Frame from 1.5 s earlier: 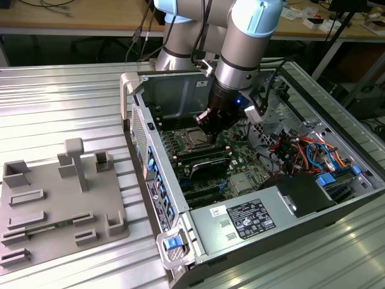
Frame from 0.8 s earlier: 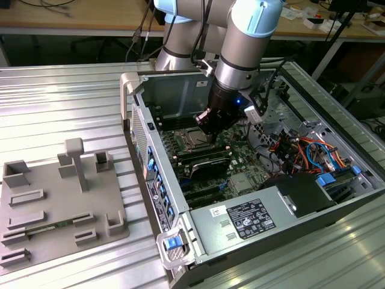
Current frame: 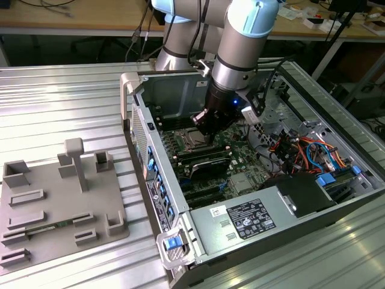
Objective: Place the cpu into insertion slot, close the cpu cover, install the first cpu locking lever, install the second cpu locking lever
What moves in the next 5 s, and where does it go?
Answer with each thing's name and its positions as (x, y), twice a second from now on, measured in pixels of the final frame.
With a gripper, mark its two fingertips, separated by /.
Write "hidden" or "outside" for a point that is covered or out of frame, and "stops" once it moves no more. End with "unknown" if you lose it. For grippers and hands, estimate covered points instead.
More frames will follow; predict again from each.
gripper: (209, 141)/(209, 141) (205, 141)/(205, 142) (202, 143)/(202, 143) (201, 143)/(201, 143) (207, 142)/(207, 142) (211, 140)/(211, 140) (212, 140)/(212, 140) (209, 142)/(209, 142) (200, 145)/(200, 145) (195, 147)/(195, 147) (193, 147)/(193, 147)

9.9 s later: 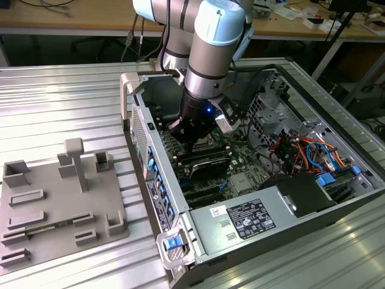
gripper: (188, 149)/(188, 149) (188, 148)/(188, 148) (187, 149)/(187, 149) (188, 146)/(187, 146) (188, 146)/(187, 146) (188, 146)/(187, 146) (188, 146)/(187, 146) (187, 145)/(187, 145) (187, 144)/(187, 144) (188, 141)/(187, 142) (191, 139)/(191, 139)

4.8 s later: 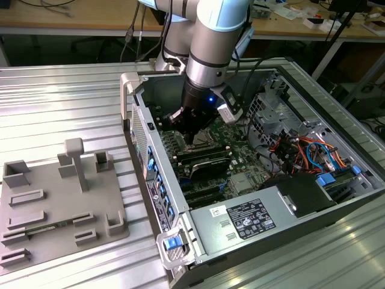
gripper: (189, 140)/(189, 140) (194, 139)/(194, 139) (198, 136)/(198, 136) (202, 133)/(201, 133) (205, 133)/(205, 133) (207, 135)/(206, 135) (207, 137)/(207, 137) stops

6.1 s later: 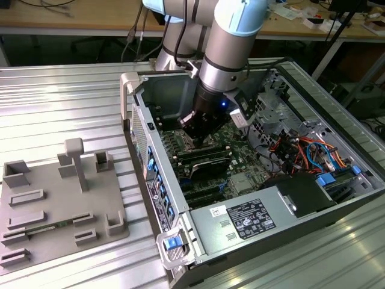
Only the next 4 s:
gripper: (198, 144)/(198, 144) (196, 146)/(195, 146) (194, 148)/(194, 148) (192, 148)/(192, 148) stops

